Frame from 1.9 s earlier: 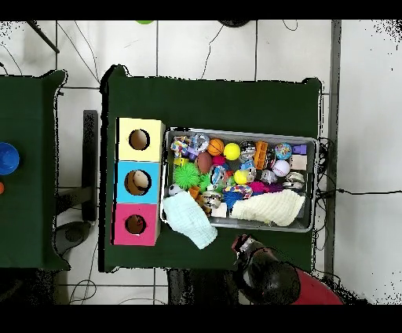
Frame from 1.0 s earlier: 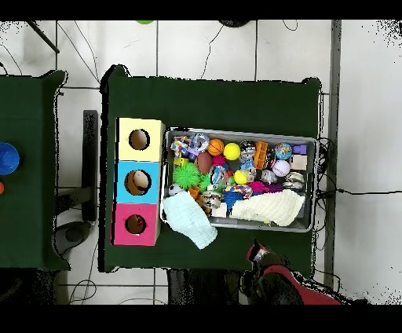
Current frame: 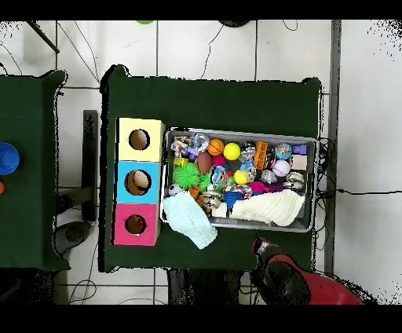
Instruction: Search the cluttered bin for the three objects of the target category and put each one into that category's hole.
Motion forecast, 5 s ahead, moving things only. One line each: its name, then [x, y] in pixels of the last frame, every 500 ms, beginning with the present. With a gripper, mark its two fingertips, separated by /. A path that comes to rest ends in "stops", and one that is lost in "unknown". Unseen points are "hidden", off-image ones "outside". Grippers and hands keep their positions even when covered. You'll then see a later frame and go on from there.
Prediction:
gripper: [260, 236]/[270, 241] [265, 232]/[275, 237] [272, 226]/[282, 231] [275, 218]/[285, 224] [273, 214]/[282, 220] [275, 208]/[284, 214] [279, 208]/[288, 213] [281, 201]/[291, 207] [277, 194]/[287, 199] [262, 194]/[272, 199] [249, 197]/[259, 202]

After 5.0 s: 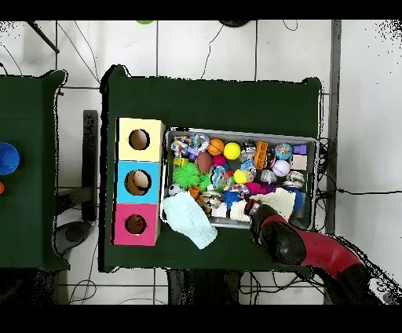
cream knitted cloth: [264, 207] [265, 207] [265, 207] [268, 207] [263, 207] [247, 212] [232, 219] [216, 229] [196, 233] [191, 228] [191, 219]
pink and blue spiky ball: [253, 190] [254, 192] [255, 191] [259, 190] [263, 194] [251, 197] [234, 205] [219, 212] [193, 221] [186, 217] [185, 207]
gripper: [249, 197]/[259, 202] [250, 200]/[260, 204] [258, 202]/[258, 202] [265, 202]/[265, 202] [270, 205]/[270, 205] [256, 210]/[256, 210] [242, 218]/[242, 218] [223, 227]/[223, 227] [200, 235]/[200, 235] [191, 231]/[191, 231] [193, 219]/[193, 219]

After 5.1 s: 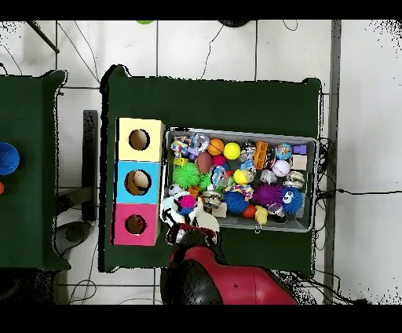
cream knitted cloth: [191, 217] [190, 209] [182, 195] [179, 195] [182, 199] stops
pink and blue spiky ball: [186, 204] [183, 193] [174, 177] [174, 174] [186, 171] [190, 164] stops
gripper: [193, 217]/[193, 217] [191, 205]/[191, 205] [181, 188]/[181, 188] [181, 185]/[181, 185] [190, 183]/[192, 184] [193, 182]/[205, 185] [203, 184]/[215, 187] [239, 192]/[251, 197] [240, 213]/[251, 217] [232, 220]/[243, 223] [232, 219]/[243, 221]

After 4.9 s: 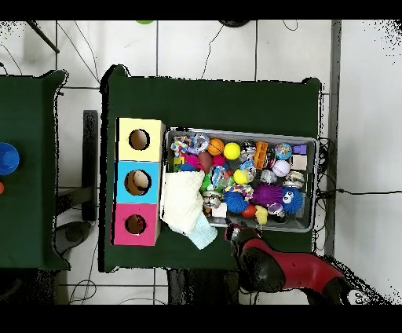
gripper: [232, 220]/[243, 222] [238, 215]/[249, 217] [247, 210]/[259, 212] [252, 203]/[264, 204] [250, 192]/[262, 192] [250, 185]/[262, 185] [258, 184]/[270, 184] [272, 190]/[284, 191] [272, 194]/[284, 195] [261, 201]/[272, 201] [249, 203]/[260, 204]

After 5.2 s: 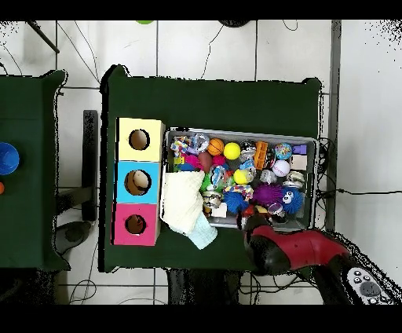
yellow plush duck: [261, 215] [260, 214] [261, 214] [261, 214] [261, 214] [261, 214] [258, 212] [261, 211] [263, 211] [273, 217] [276, 218]
clear and purple capsule ball: [277, 212] [277, 212] [277, 212] [277, 212] [277, 212] [277, 212] [277, 212] [278, 212] [280, 212] [290, 214] [285, 213]
gripper: [243, 208]/[254, 208] [242, 211]/[254, 210] [250, 212]/[261, 211] [271, 215]/[284, 216] [265, 215]/[277, 216] [255, 218]/[266, 219] [249, 218]/[260, 218] [260, 216]/[260, 216] [262, 217]/[262, 217] [271, 224]/[271, 224] [274, 224]/[274, 224]

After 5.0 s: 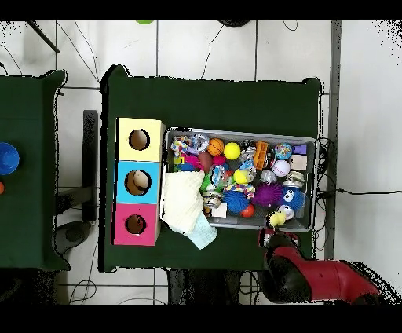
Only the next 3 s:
yellow plush duck: [277, 219] [268, 216] [249, 217] [222, 220] [184, 226] [150, 245] [151, 249]
gripper: [274, 224]/[274, 224] [264, 222]/[264, 222] [245, 224]/[245, 224] [218, 226]/[218, 226] [179, 234]/[179, 234] [147, 255]/[147, 255] [150, 257]/[150, 257]

